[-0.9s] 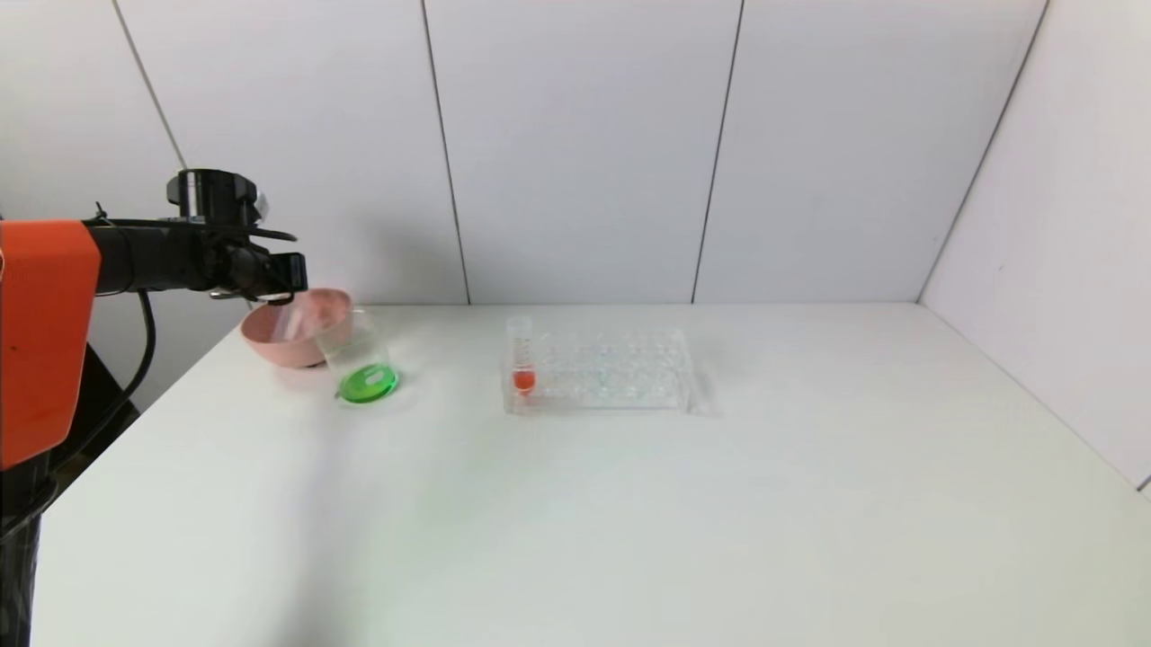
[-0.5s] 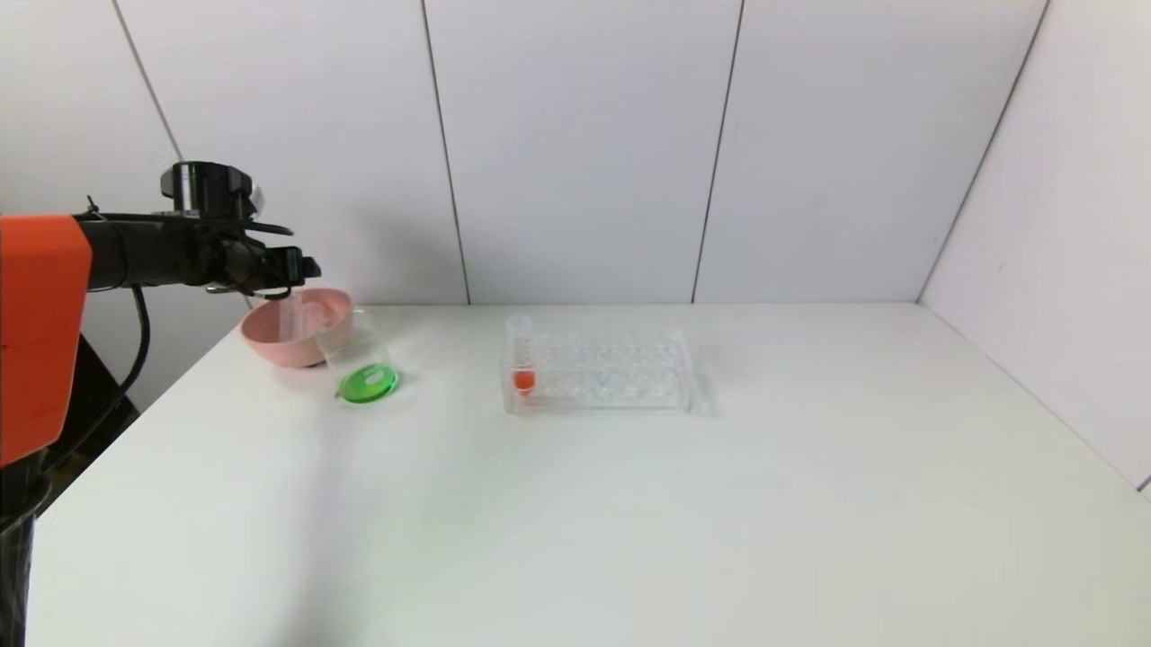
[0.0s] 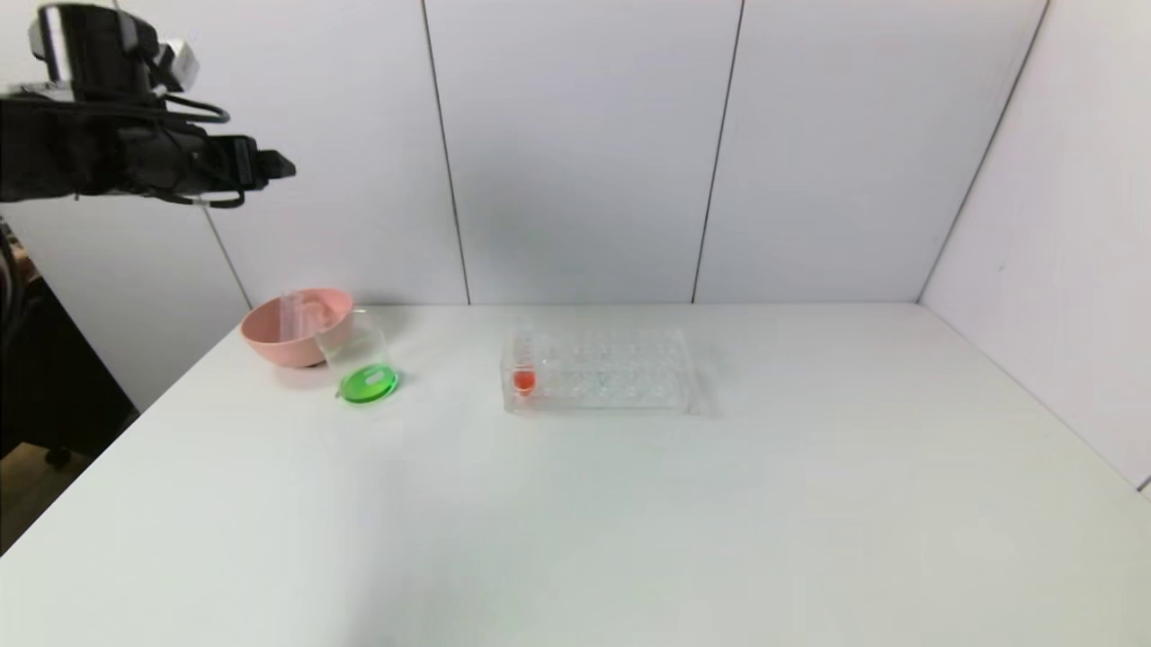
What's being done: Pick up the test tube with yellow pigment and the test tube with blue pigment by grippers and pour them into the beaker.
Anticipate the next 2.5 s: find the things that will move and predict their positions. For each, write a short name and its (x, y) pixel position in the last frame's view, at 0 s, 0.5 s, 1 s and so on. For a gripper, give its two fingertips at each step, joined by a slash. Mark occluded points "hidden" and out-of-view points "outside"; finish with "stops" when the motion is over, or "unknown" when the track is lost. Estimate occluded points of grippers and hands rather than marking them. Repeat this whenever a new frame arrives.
robot's left gripper: (197, 166)/(285, 161) (31, 10)/(167, 23) outside outside/(1, 621) outside outside

